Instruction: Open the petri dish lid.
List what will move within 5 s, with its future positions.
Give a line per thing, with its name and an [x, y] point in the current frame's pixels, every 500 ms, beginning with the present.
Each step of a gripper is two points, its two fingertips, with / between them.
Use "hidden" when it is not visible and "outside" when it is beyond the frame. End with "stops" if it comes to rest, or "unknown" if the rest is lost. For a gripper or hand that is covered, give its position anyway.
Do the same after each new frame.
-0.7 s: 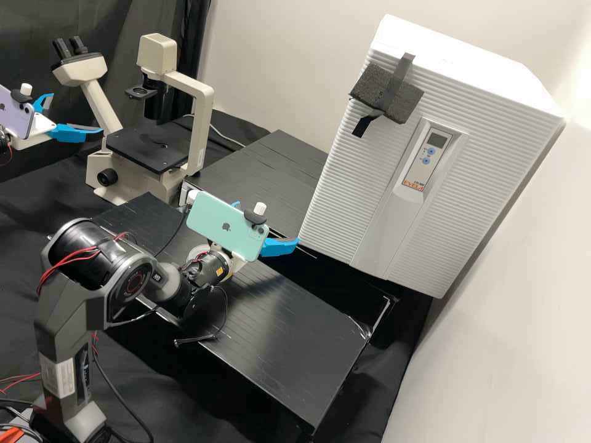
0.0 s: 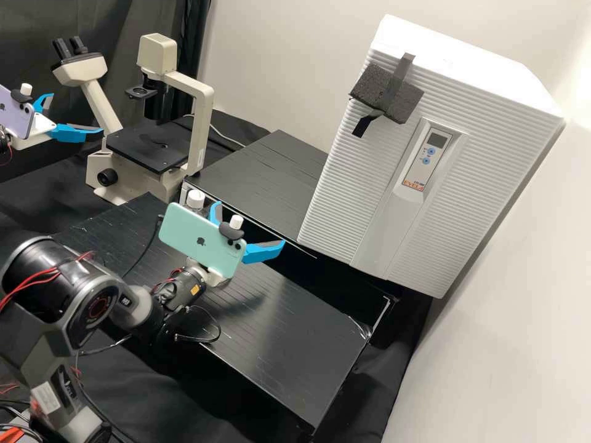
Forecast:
clear petri dish lid: [210, 258] [210, 258] [210, 258] [210, 258] [210, 258] [210, 258] [210, 258] [210, 258] [210, 258] [211, 258] [225, 258]
robot's right gripper: [281, 246]/[227, 210] [246, 263]/[188, 230] [236, 260]/[175, 231] [236, 261]/[176, 232] [244, 267]/[186, 236] [241, 265]/[182, 236] [236, 263]/[191, 240] [236, 263]/[191, 240] [236, 263]/[191, 240] [236, 263]/[192, 241] [248, 265]/[204, 238]

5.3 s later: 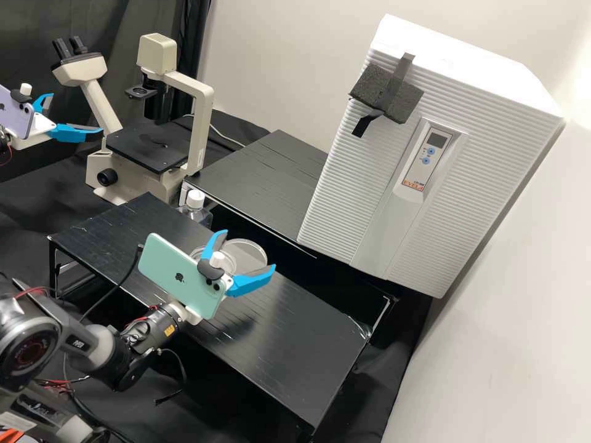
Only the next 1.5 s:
clear petri dish lid: [243, 258] [278, 299] [275, 305] [273, 309]
robot's right gripper: [266, 271]/[224, 239] [300, 318]/[267, 277] [296, 315]/[260, 280] [301, 328]/[254, 283]

